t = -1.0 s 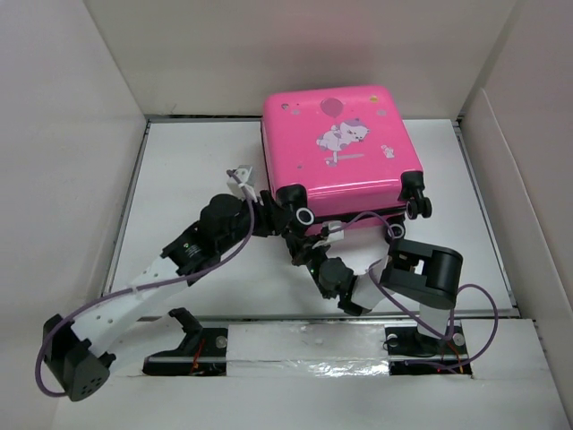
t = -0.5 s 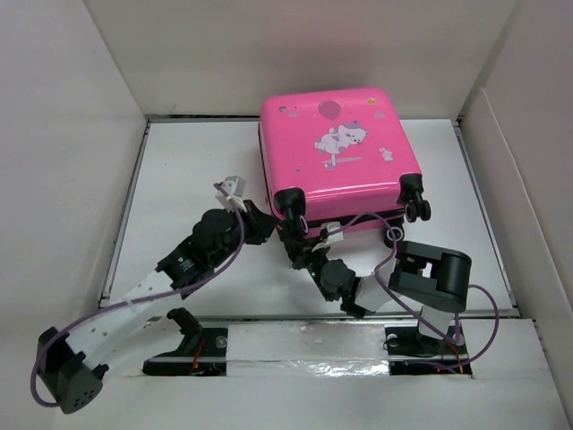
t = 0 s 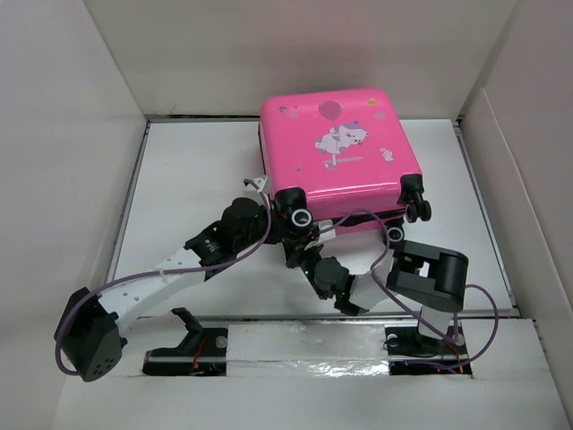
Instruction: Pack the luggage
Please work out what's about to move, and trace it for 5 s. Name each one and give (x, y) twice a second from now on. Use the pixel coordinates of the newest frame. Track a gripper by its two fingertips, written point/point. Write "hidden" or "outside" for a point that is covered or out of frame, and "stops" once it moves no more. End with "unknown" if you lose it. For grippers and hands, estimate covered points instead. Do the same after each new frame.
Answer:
robot's left gripper: (292, 225)/(294, 225) (288, 218)/(291, 218) (296, 200)/(299, 200) (285, 216)/(287, 217) (295, 229)/(297, 229) (303, 228)/(305, 228) (304, 231)/(306, 231) (298, 228)/(301, 228) (279, 234)/(287, 235) (285, 229)/(294, 230) (290, 227)/(297, 228)
robot's right gripper: (280, 236)/(280, 236) (248, 242)/(263, 236) (274, 284)/(295, 268) (314, 240)/(324, 236) (307, 233)/(333, 222) (295, 232)/(316, 219) (290, 222)/(308, 209) (295, 217)/(308, 210) stops

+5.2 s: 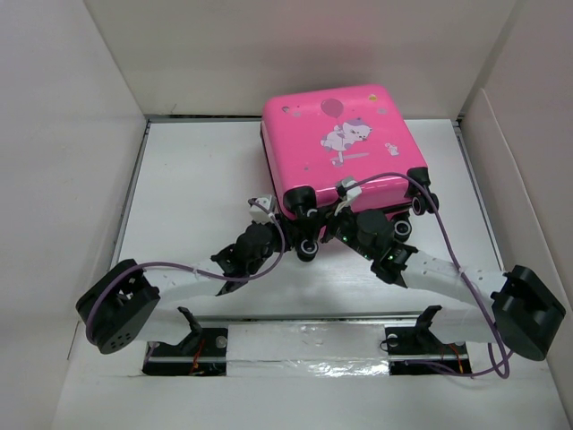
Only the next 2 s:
pink hard-shell suitcase: (345, 162) (345, 163) (343, 166) (333, 174) (326, 182)
robot's left gripper: (290, 225)/(297, 226) (290, 224)/(292, 225) (268, 212)/(271, 212) (233, 204)/(252, 195) (195, 193)/(211, 180)
robot's right gripper: (295, 218)/(308, 211) (295, 218)/(308, 210) (295, 230)/(308, 220) (277, 234)/(291, 223) (232, 258)/(256, 235)

